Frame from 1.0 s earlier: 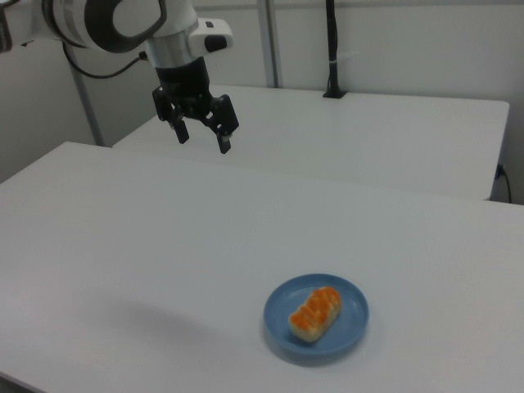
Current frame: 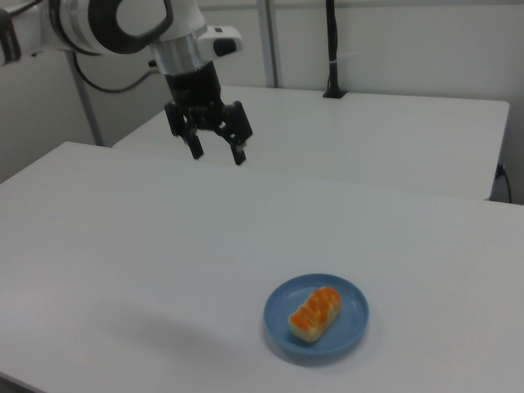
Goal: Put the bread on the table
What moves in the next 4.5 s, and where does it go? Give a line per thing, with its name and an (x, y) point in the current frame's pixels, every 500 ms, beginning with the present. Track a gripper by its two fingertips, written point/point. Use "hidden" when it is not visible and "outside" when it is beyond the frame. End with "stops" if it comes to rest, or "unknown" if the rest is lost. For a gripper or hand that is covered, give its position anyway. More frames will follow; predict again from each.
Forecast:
orange-topped bread loaf: (314, 314) (314, 314) (314, 314) (314, 314) (272, 295) (217, 270) (162, 245) (157, 257) (161, 264) (163, 263)
gripper: (240, 162)/(201, 158) (282, 225)/(239, 220) (320, 286)/(280, 277) (334, 315)/(298, 300) (324, 313)/(311, 307) (238, 248)/(224, 244) (165, 236)/(155, 233) (163, 259)/(155, 254) (174, 263)/(157, 256) (180, 214)/(156, 207)

